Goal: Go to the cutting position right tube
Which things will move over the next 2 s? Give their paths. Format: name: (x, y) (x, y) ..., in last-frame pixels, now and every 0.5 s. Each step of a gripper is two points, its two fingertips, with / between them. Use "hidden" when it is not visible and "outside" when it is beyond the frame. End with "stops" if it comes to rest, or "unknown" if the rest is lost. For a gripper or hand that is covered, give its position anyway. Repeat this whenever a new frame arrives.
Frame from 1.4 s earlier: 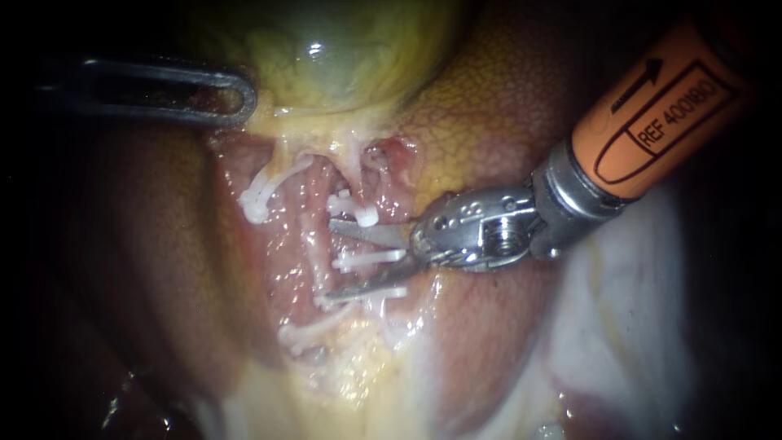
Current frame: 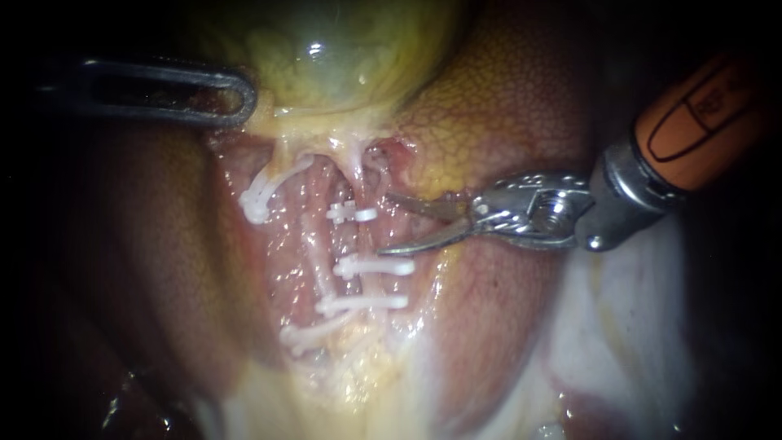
right gripper: (385, 196)/(378, 252) (364, 230)/(354, 280) (334, 227)/(338, 282) (304, 225)/(321, 283) (274, 222)/(304, 285)

